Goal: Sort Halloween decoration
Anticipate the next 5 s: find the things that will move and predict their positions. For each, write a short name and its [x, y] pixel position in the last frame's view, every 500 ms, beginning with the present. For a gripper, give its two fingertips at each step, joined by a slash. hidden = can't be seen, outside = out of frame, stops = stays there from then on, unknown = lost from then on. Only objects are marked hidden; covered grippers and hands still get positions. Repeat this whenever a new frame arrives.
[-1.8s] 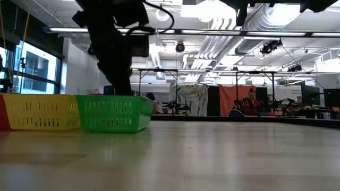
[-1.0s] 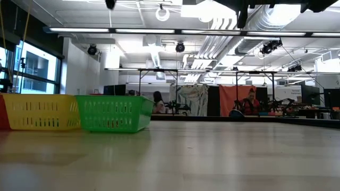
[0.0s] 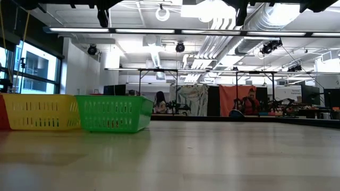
robot's left gripper: outside outside [133, 2]/[133, 2] stops

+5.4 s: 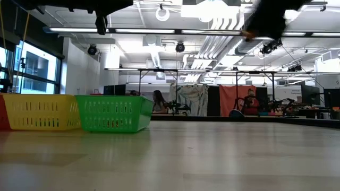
small orange and black decoration: [248, 36] hidden hidden hidden [147, 6] [126, 57] [125, 86] [123, 101] hidden hidden hidden
robot's left gripper: [133, 3]/[133, 3] outside outside outside outside stops
robot's right gripper: [240, 34]/[240, 40] outside outside outside outside/[154, 1] [116, 58]/[119, 61] [120, 87]/[124, 89] [125, 97]/[128, 99] [127, 101]/[131, 102] [125, 101]/[132, 103] [134, 74]/[140, 79]

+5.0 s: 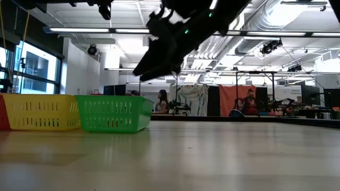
robot's left gripper: outside outside outside outside outside outside outside [105, 72]/[108, 72] [75, 113]/[86, 112] [76, 112]/[87, 110] [76, 121]/[87, 120]
robot's right gripper: [134, 74]/[140, 79] [203, 61]/[202, 67] [211, 15]/[211, 31] outside outside outside outside outside outside stops

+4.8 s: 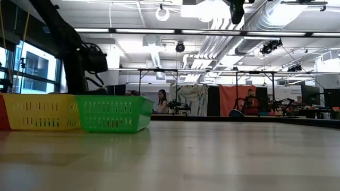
robot's left gripper: [77, 118]/[88, 117] [76, 121]/[86, 120] [79, 122]/[82, 122] [79, 119]/[83, 119] [92, 92]/[95, 90] [124, 10]/[124, 5] outside outside outside [140, 36]/[139, 34] [131, 88]/[130, 87]

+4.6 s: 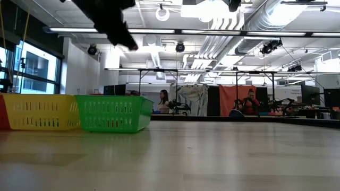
robot's left gripper: [137, 48]/[136, 46] [128, 95]/[127, 94] [127, 101]/[126, 100] [127, 101]/[125, 100] [131, 99]/[130, 98] [157, 38]/[160, 30] outside outside outside outside [142, 3]/outside
robot's right gripper: outside outside outside outside outside outside outside outside outside outside outside/[205, 9]

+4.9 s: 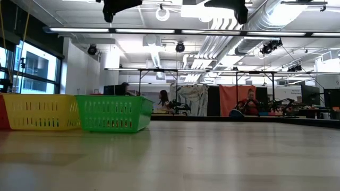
robot's left gripper: [142, 2]/outside [142, 3]/outside [141, 4]/outside [141, 4]/outside [141, 5]/outside [141, 5]/outside [141, 5]/outside [141, 6]/outside stops
robot's right gripper: outside/[204, 4] [222, 4]/[225, 22] outside outside outside outside outside stops

